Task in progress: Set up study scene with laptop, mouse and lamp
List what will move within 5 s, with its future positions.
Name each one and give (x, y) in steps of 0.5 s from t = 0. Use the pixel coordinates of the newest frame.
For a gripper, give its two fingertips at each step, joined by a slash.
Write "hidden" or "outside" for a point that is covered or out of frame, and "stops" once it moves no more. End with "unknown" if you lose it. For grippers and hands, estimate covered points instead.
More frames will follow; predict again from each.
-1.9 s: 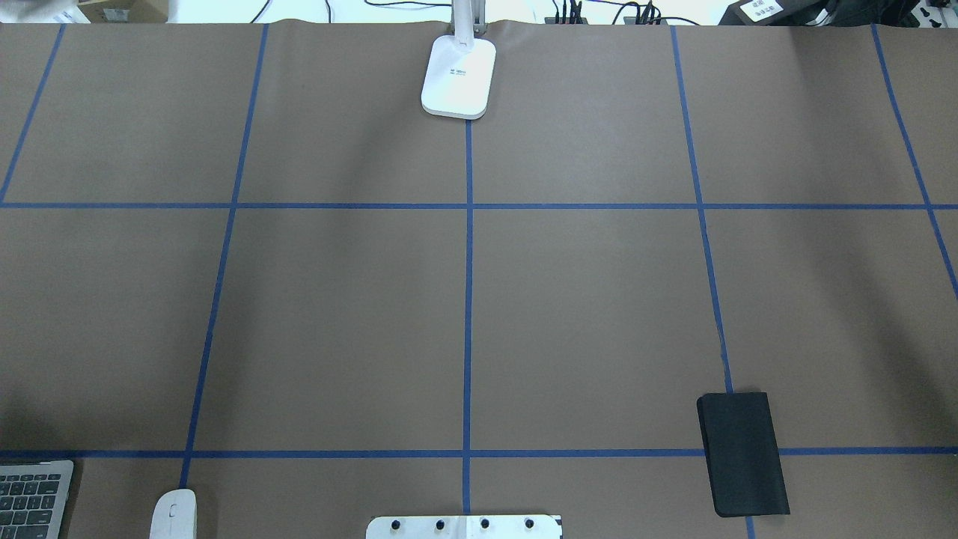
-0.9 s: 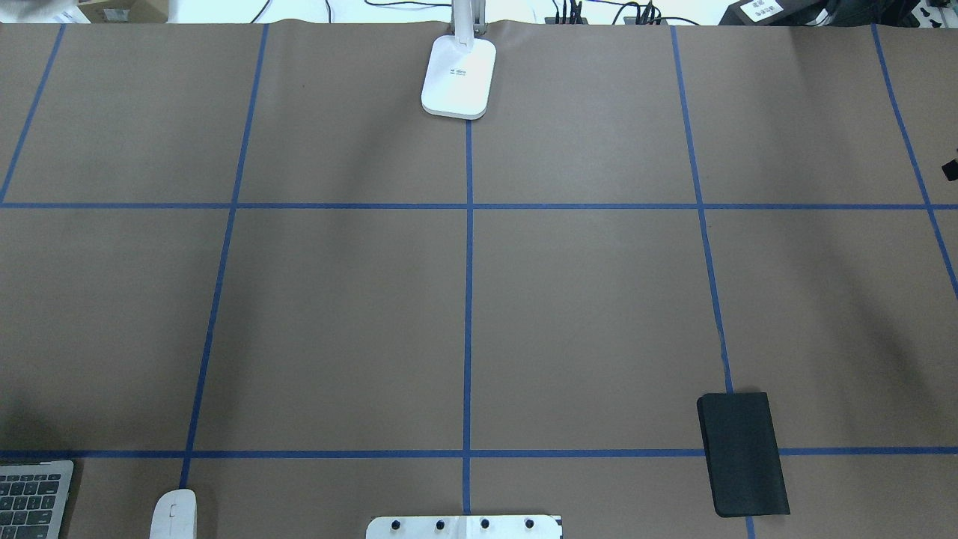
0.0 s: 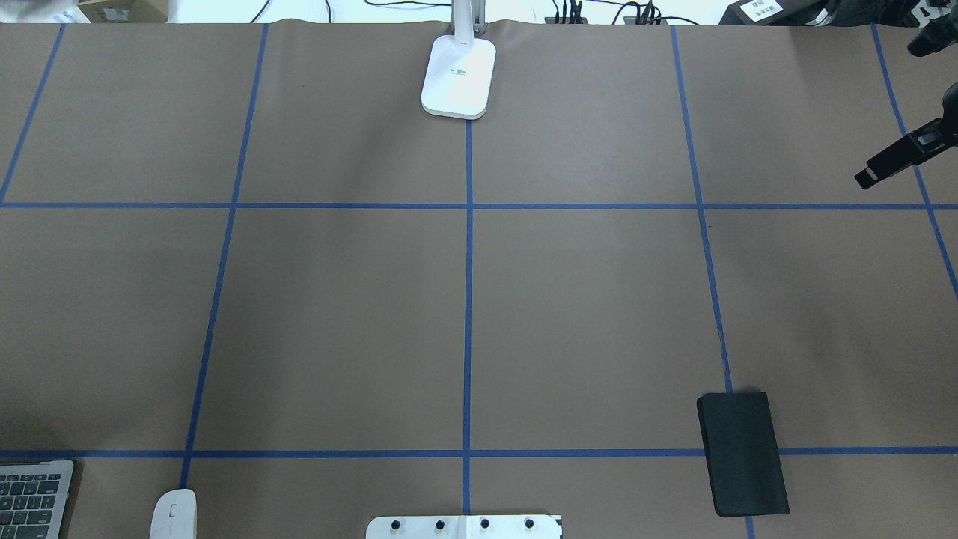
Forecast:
robot's right gripper: (866, 182)/(915, 159) (850, 189)/(898, 164) (844, 195)/(891, 171) (846, 197)/(893, 172) stops

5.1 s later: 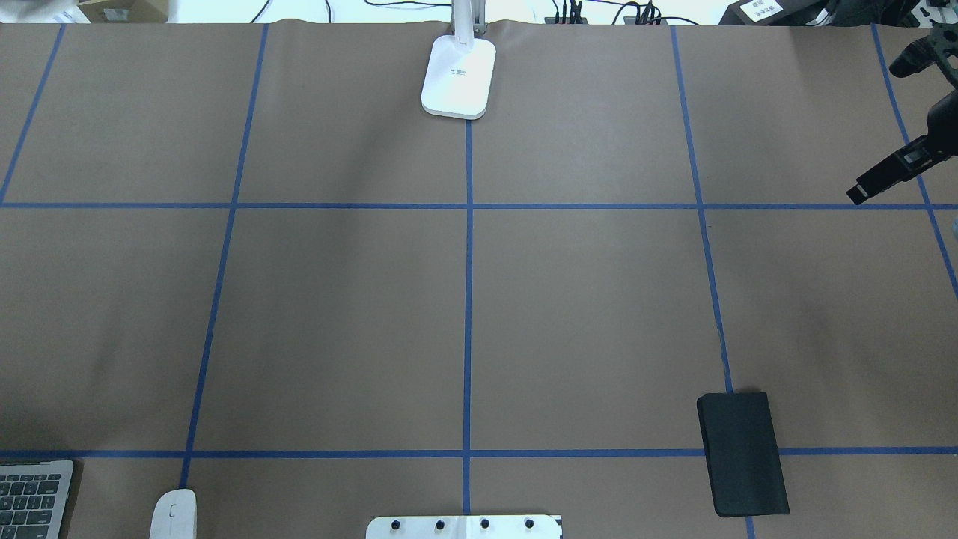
grey laptop: (30, 499) (30, 499) (30, 499) (30, 499) (30, 499) (30, 498) (30, 495) (29, 493) (29, 490) (28, 487) (30, 479)

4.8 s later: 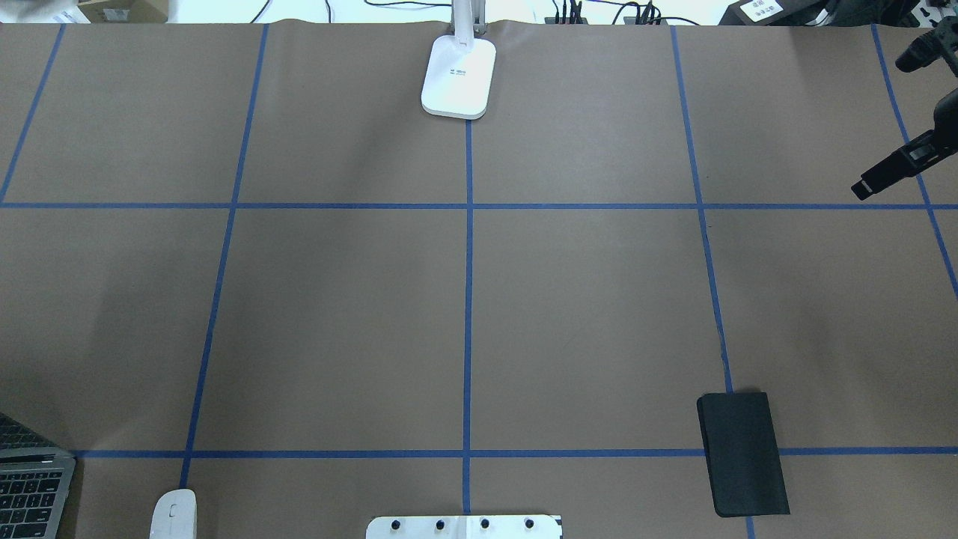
grey laptop: (28, 484) (33, 472) (33, 471) (33, 462) (36, 440) (50, 373) (65, 305) (84, 246) (156, 212) (202, 206) (242, 195)
robot's left gripper: outside outside outside outside outside outside outside outside outside (82, 107)/(81, 110) (165, 98)/(164, 101)

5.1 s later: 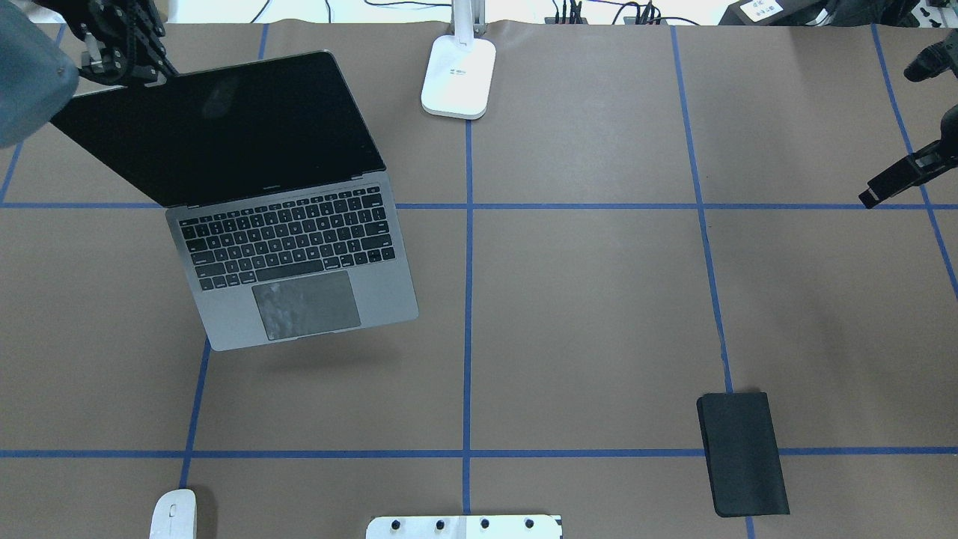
grey laptop: (251, 192) (264, 177) (270, 177) (282, 180) (288, 177) (294, 180) (301, 187) (309, 194) stops
robot's left gripper: (175, 92)/(174, 95) (190, 75)/(190, 79) (212, 79)/(211, 83) (222, 84)/(221, 87) (227, 77)/(227, 80) (240, 82)/(240, 85) (268, 99)/(268, 102) (269, 99)/(268, 102) (282, 100)/(281, 103) (284, 101)/(284, 105) (290, 85)/(285, 112)
robot's right gripper: (867, 201)/(918, 177) (861, 197)/(911, 173) (859, 194)/(908, 171) (858, 194)/(908, 171) (857, 192)/(906, 169) (855, 190)/(905, 166) (856, 189)/(906, 165) (857, 186)/(907, 163) (852, 176)/(901, 153) stops

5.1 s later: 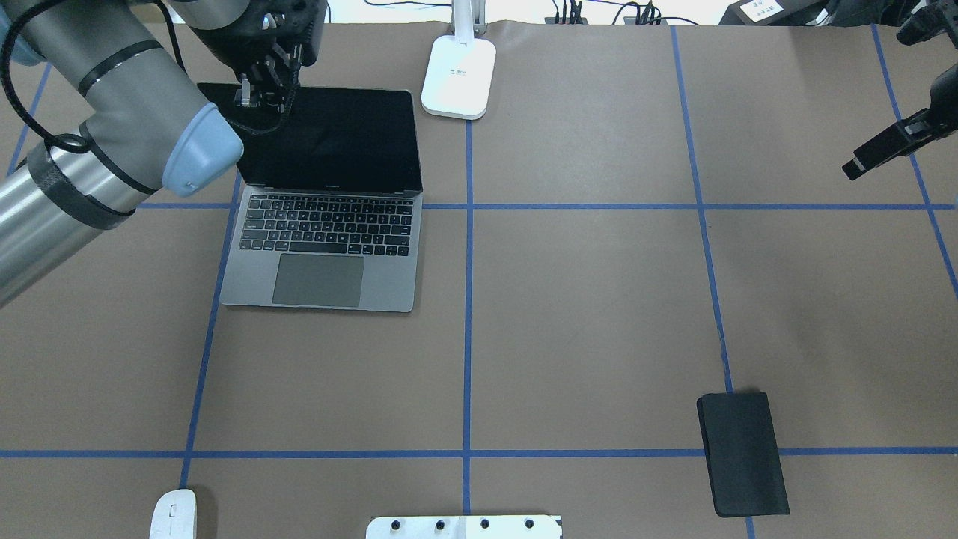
robot's left gripper: (290, 78)/(283, 114) (236, 93)/(239, 153) (121, 175)/(164, 222) (83, 286)/(148, 298) (108, 385)/(174, 388) (129, 435)/(196, 436) (124, 444)/(192, 443) stops
robot's right gripper: (850, 172)/(899, 150) (841, 174)/(893, 159) (808, 227)/(865, 222) (758, 346)/(811, 340) (746, 415)/(795, 409) (744, 446)/(792, 438) (753, 459)/(802, 451) (750, 469)/(798, 460) (749, 484)/(795, 474) (752, 492)/(788, 484) (755, 496)/(786, 488)

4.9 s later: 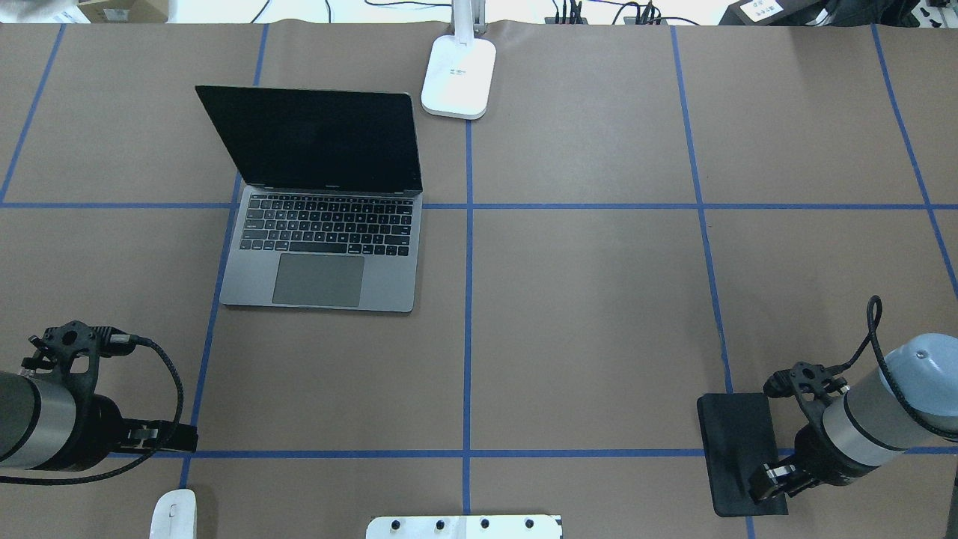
black mouse pad: (742, 454) (738, 456) (737, 457) (735, 453) (732, 426) (737, 352) (729, 301) (679, 226) (630, 159) (587, 156) (563, 160)
robot's right gripper: (754, 496)/(787, 488) (757, 498)/(785, 491) (767, 498)/(774, 497) (769, 487)/(771, 486) (771, 450)/(774, 450) (762, 386)/(764, 385) (741, 306)/(743, 306) (708, 215)/(710, 214) (661, 165)/(663, 165) (614, 164)/(617, 163) (577, 167)/(580, 166)

